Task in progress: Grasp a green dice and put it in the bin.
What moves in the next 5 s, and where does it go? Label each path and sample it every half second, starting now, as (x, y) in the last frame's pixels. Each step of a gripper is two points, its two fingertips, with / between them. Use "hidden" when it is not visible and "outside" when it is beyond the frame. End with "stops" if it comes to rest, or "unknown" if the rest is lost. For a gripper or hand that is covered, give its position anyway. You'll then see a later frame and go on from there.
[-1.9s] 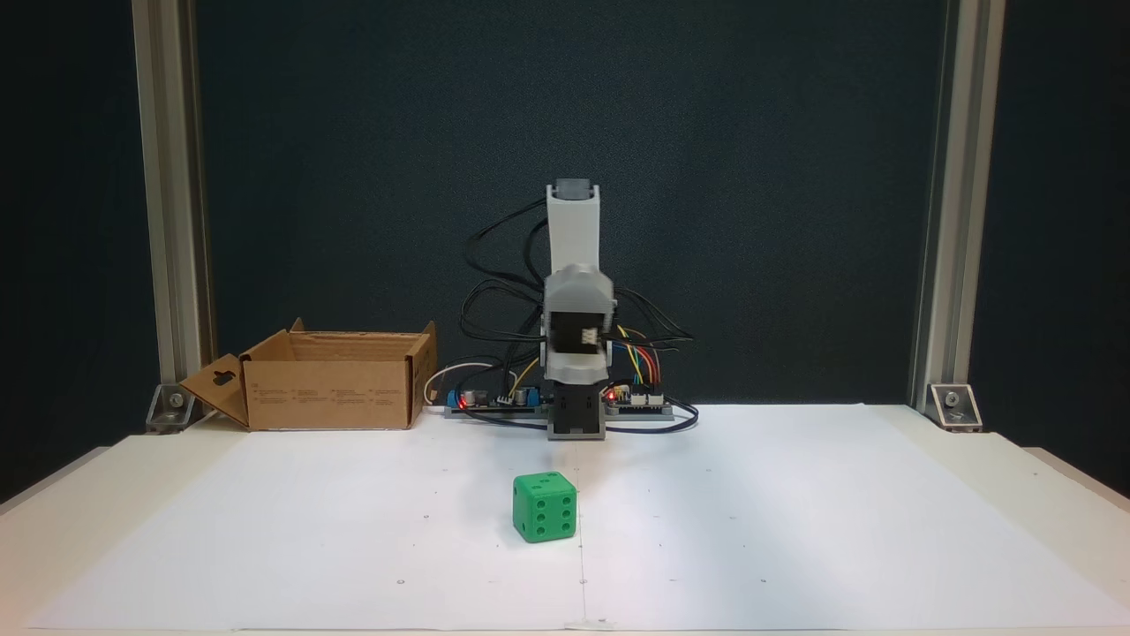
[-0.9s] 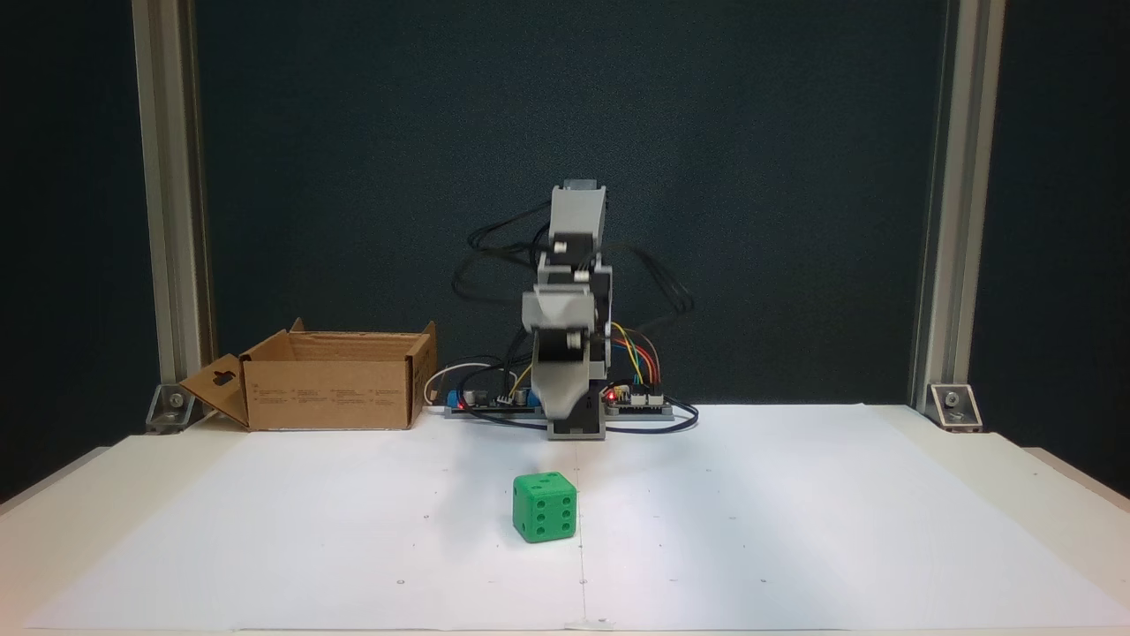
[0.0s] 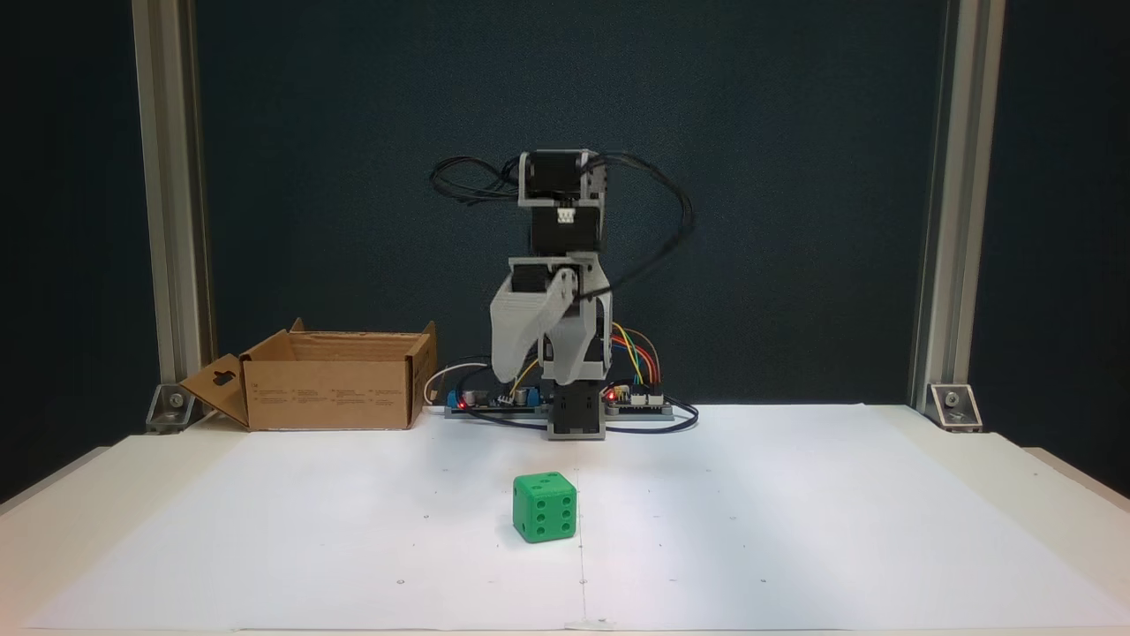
gripper: (520, 391)/(565, 382) (506, 366)/(562, 364) (503, 387)/(563, 381) (499, 415)/(564, 406) (513, 431)/(578, 422) (510, 460)/(575, 450) (511, 485)/(576, 472) (502, 513)/(568, 497) (506, 531)/(569, 516) (521, 539)/(567, 527) (525, 539)/(559, 531)

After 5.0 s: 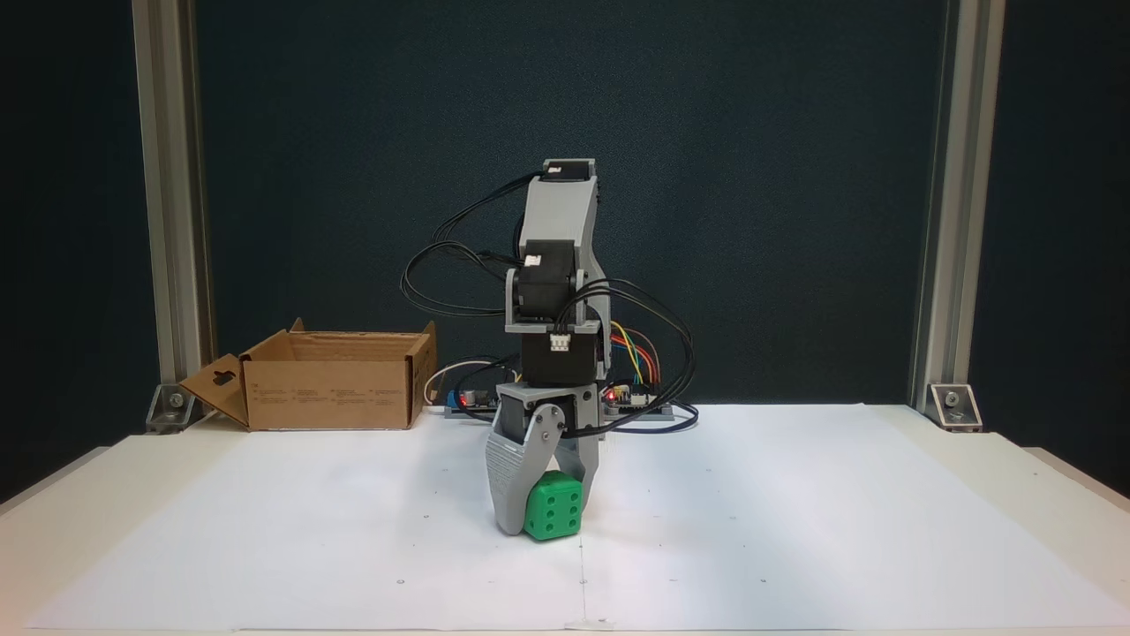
green dice: (549, 505) (505, 399) (456, 316) (355, 307) (281, 278) (279, 225) (309, 271) (337, 305) hidden hidden hidden
gripper: (525, 539)/(559, 531) (479, 433)/(516, 435) (421, 332)/(457, 347) (301, 329)/(337, 348) (246, 284)/(271, 306) (251, 220)/(272, 243) (292, 282)/(316, 296) (320, 315)/(344, 325) (320, 335)/(360, 343) (232, 282)/(286, 313) (188, 146)/(239, 211)

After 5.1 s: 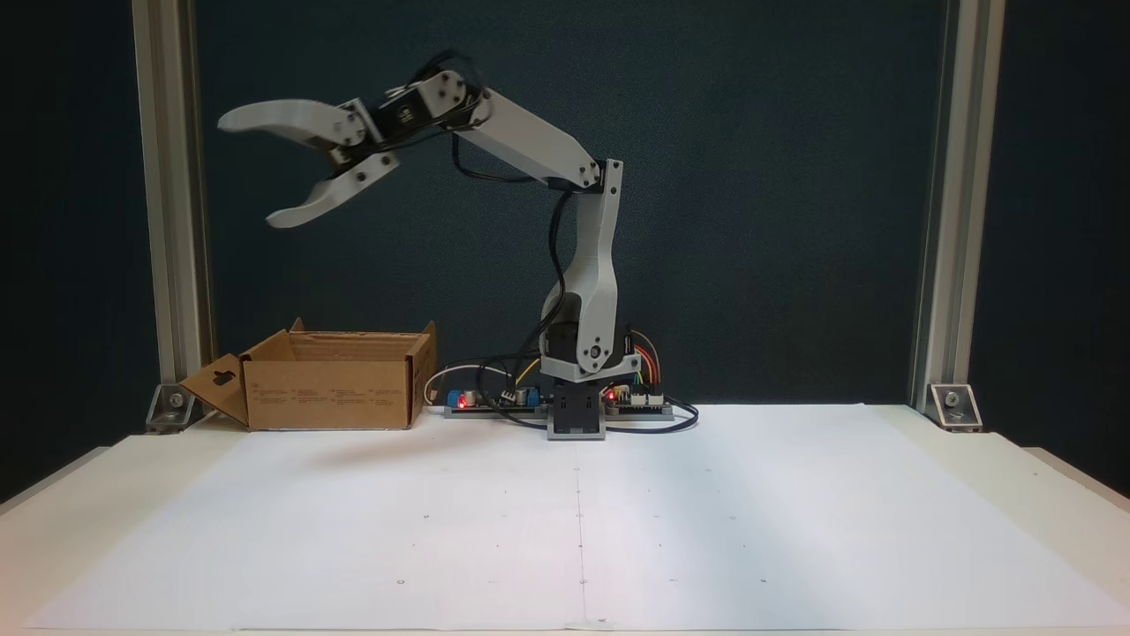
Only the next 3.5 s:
gripper: (202, 121)/(254, 195) (442, 45)/(469, 149) (572, 175)/(581, 260) (577, 156)/(585, 245) (580, 191)/(588, 276) (579, 270)/(586, 348) (578, 260)/(586, 339) (579, 275)/(586, 353)

